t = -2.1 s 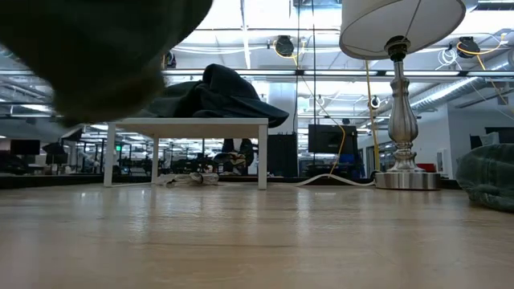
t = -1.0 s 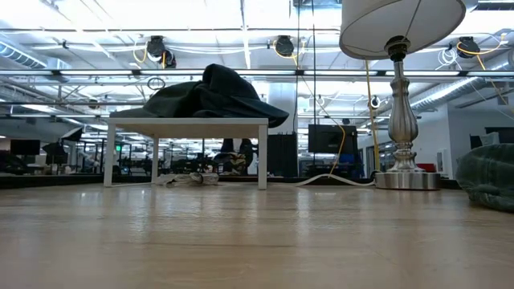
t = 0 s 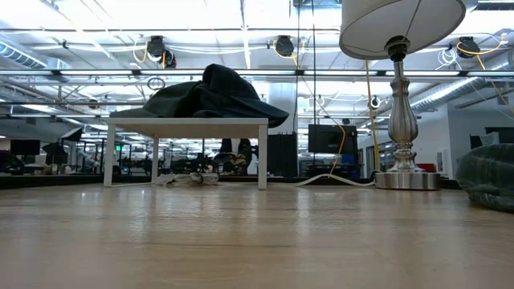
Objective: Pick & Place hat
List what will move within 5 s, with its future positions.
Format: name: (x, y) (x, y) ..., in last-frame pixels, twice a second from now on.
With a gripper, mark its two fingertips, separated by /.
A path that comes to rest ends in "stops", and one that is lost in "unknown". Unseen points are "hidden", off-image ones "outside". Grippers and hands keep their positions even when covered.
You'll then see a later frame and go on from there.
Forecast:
dark green baseball cap: hidden hidden hidden (257, 2) (261, 10) (262, 13) (261, 10) (261, 8) (257, 6) (249, 3) (240, 4)

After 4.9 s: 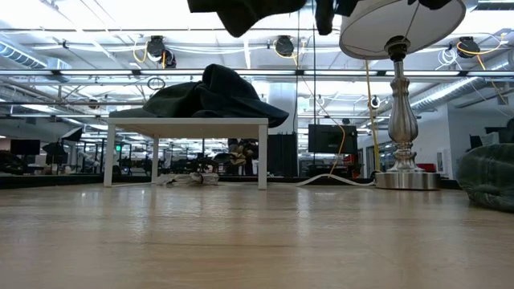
dark green baseball cap: (243, 2) (229, 12) (190, 16) (190, 11) (190, 5) (186, 2) (167, 3) (164, 10) (176, 26) (169, 44) (162, 62)
robot's left gripper: outside outside outside outside outside outside outside outside outside (161, 3)/(162, 3) (149, 28)/(151, 28)

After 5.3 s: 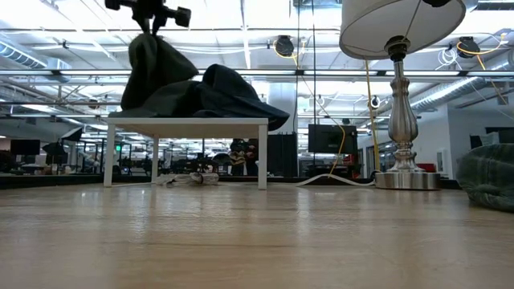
dark green baseball cap: (157, 72) (157, 88) (159, 95) stops
dark green baseball cap: (496, 177) (496, 177) (496, 177) (496, 177) (496, 177) (496, 177) (496, 177) (496, 177) (496, 177) (496, 177) (497, 159)
robot's left gripper: (151, 39)/(153, 40) (170, 69)/(171, 69) (184, 84)/(185, 84) (177, 79)/(196, 80) (185, 54)/(208, 46) (189, 7)/outside outside outside outside outside outside
robot's right gripper: outside outside outside outside outside outside outside/(331, 43) outside/(449, 51) outside outside outside

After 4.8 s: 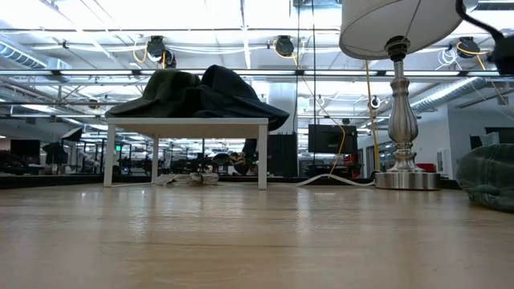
dark green baseball cap: (496, 177) (499, 132) (502, 86) (504, 40) (495, 16) hidden hidden hidden hidden hidden hidden

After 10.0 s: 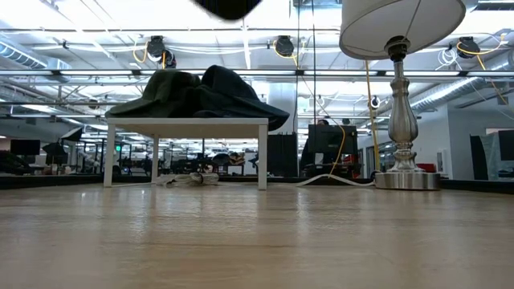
dark green baseball cap: (228, 2) (197, 8) (168, 10) (160, 20) (163, 52) (163, 62) (158, 58) (158, 64) (160, 73) (161, 80) (162, 83)
robot's left gripper: outside outside outside outside (155, 20)/(157, 20) (155, 29)/(157, 28) (155, 24)/(157, 24) (153, 18)/(155, 17) (159, 44)/(161, 44) (166, 63)/(168, 63) (173, 81)/(177, 81)

